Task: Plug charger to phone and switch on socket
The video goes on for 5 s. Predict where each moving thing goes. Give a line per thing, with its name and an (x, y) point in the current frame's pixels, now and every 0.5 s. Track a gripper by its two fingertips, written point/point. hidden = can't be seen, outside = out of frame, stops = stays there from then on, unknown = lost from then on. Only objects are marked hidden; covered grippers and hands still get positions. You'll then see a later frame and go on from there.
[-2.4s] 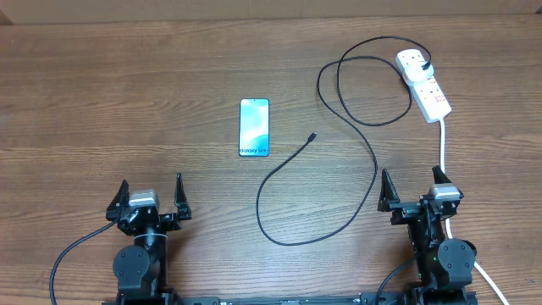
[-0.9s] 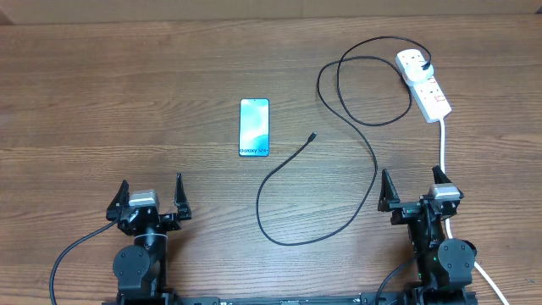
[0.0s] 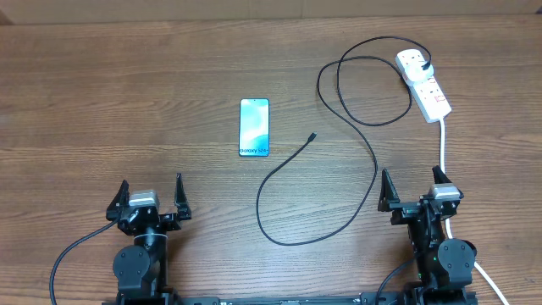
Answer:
robot's left gripper: (128, 183)/(175, 177) (128, 183)/(175, 177) (128, 183)/(175, 177) (128, 183)/(175, 177) (128, 183)/(175, 177) (128, 183)/(175, 177) (128, 183)/(175, 177) (159, 171)/(203, 178) (159, 164)/(206, 185) (140, 164)/(193, 179) (118, 134)/(176, 141)

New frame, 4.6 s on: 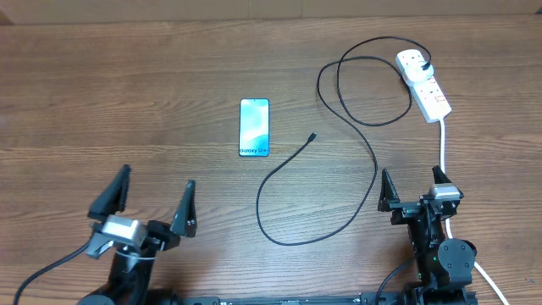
robot's left gripper: (129, 165)/(186, 177) (117, 126)/(175, 130) (164, 112)/(208, 111) (172, 115)/(217, 104) (194, 109)/(238, 96) (217, 102)/(258, 91) (228, 111)/(268, 105) (234, 113)/(274, 111) (236, 113)/(275, 108) (237, 119)/(274, 115) (238, 125)/(275, 124)

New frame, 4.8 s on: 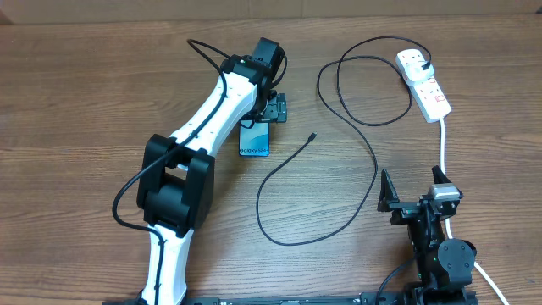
robot's left gripper: (237, 118)/(275, 116) (239, 128)/(275, 127) (234, 126)/(270, 125) (236, 126)/(272, 126) (237, 129)/(273, 128) (239, 129)/(272, 129) (239, 132)/(271, 132) (240, 129)/(271, 129) (242, 129)/(270, 128) stops

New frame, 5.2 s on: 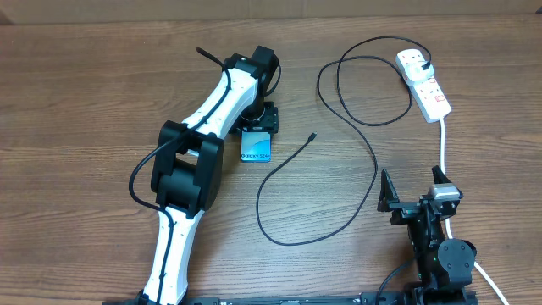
blue-screen smartphone: (256, 132) (259, 133) (265, 127) (272, 105) (272, 86) (269, 81) (268, 79) (268, 79) (268, 79) (271, 81) (282, 86)
robot's left gripper: (243, 134)/(270, 133) (247, 136)/(272, 135) (253, 135)/(277, 127) (269, 116)/(284, 98) (267, 98)/(271, 69) (268, 91)/(271, 61) (267, 90)/(270, 60) (268, 90)/(270, 60) (268, 90)/(270, 60) (269, 93)/(272, 64) (280, 100)/(286, 71)
robot's right gripper: (386, 172)/(432, 167) (386, 172)/(432, 167) (386, 172)/(432, 167) (386, 172)/(433, 167) (386, 172)/(432, 167) (386, 172)/(433, 167) (376, 173)/(424, 157) (390, 145)/(449, 115) (332, 82)/(353, 69) (281, 86)/(322, 81) (274, 89)/(312, 89)

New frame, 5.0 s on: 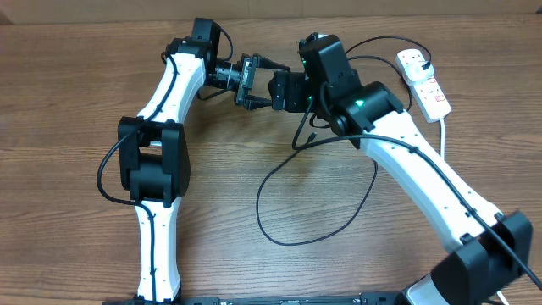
robot's right gripper: (274, 89)/(312, 89) (277, 93)/(305, 95) (282, 88)/(306, 90) (276, 93)/(297, 94) (280, 89)/(295, 90) (283, 89)/(293, 90) (284, 89)/(292, 90) (285, 91)/(291, 91) (286, 91)/(291, 91) (289, 93)/(289, 93) (291, 92)/(291, 92)

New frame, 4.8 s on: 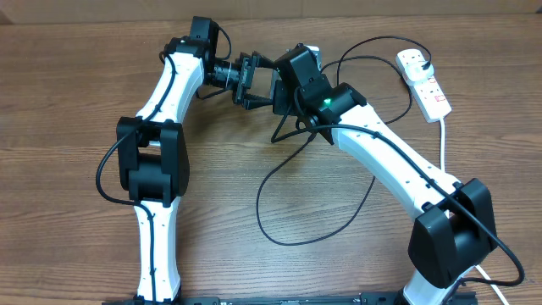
blue-screen smartphone: (280, 87) (298, 80) (311, 69) (300, 60) (283, 53) (266, 47) (265, 42) (264, 38) (262, 35) (261, 35) (260, 30)
robot's left gripper: (279, 100)/(286, 70) (275, 88)/(283, 56) (227, 54)/(253, 32) (183, 48)/(222, 23) (203, 51)/(219, 22) (231, 54)/(244, 19) (240, 44)/(251, 11) (250, 43)/(258, 13) (252, 39)/(256, 15) (253, 34)/(255, 18) (254, 28)/(254, 24)
robot's right gripper: (288, 94)/(288, 94) (309, 85)/(309, 85) (318, 75)/(318, 75) (294, 66)/(294, 66) (299, 56)/(299, 56) (284, 55)/(285, 55) (285, 49)/(285, 49) (274, 44)/(274, 45) (274, 39)/(274, 41) stops

